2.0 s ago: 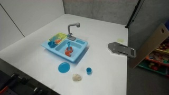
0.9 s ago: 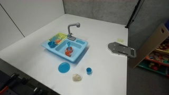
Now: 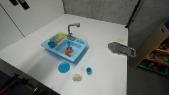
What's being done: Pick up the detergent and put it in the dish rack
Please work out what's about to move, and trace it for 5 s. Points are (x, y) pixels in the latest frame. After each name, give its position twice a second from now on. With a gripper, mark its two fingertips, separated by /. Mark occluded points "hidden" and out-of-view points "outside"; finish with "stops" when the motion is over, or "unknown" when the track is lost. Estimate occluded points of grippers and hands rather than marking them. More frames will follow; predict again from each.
gripper: (27, 10)/(18, 6) (47, 29)/(39, 22) (56, 49)/(51, 40) (62, 62)/(57, 52) (67, 69)/(63, 59) (67, 70)/(63, 59) (71, 71)/(68, 60) (75, 73)/(73, 63) (77, 79)/(76, 68) (76, 84)/(76, 73) (76, 82)/(76, 78)

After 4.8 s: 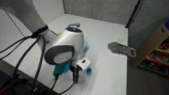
cream detergent packet: (77, 79) (77, 79) (75, 71) (73, 63) (70, 55) (69, 53) (68, 50) (66, 41) (64, 34) (61, 33) (59, 31)
gripper: (76, 83)/(76, 76) (76, 80)/(76, 76) (75, 72)/(74, 68) (73, 63)/(72, 60) (70, 55)/(69, 52) (71, 55)/(70, 52) (69, 52)/(68, 49) (67, 40)/(65, 38) (63, 32)/(61, 30) (61, 29)/(60, 28) (59, 27)/(57, 27)

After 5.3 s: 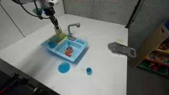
cream detergent packet: (58, 30) (58, 31) (57, 32) (57, 34) (56, 36) (56, 37) (57, 39) stops
gripper: (58, 29)/(57, 28) (57, 31)/(56, 30) (57, 31)/(56, 30) (57, 33)/(56, 32) (56, 34)/(55, 33) (56, 36)/(55, 35) (56, 38)/(55, 37) (56, 39)/(54, 35) (55, 34)/(53, 30) (54, 29)/(51, 25) (53, 26)/(49, 23)

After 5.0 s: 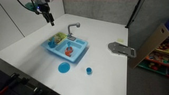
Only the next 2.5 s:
gripper: (53, 26)/(49, 23) (53, 23)/(48, 20) (52, 22)/(46, 19) (52, 18)/(44, 15) (44, 7)/(35, 5) outside

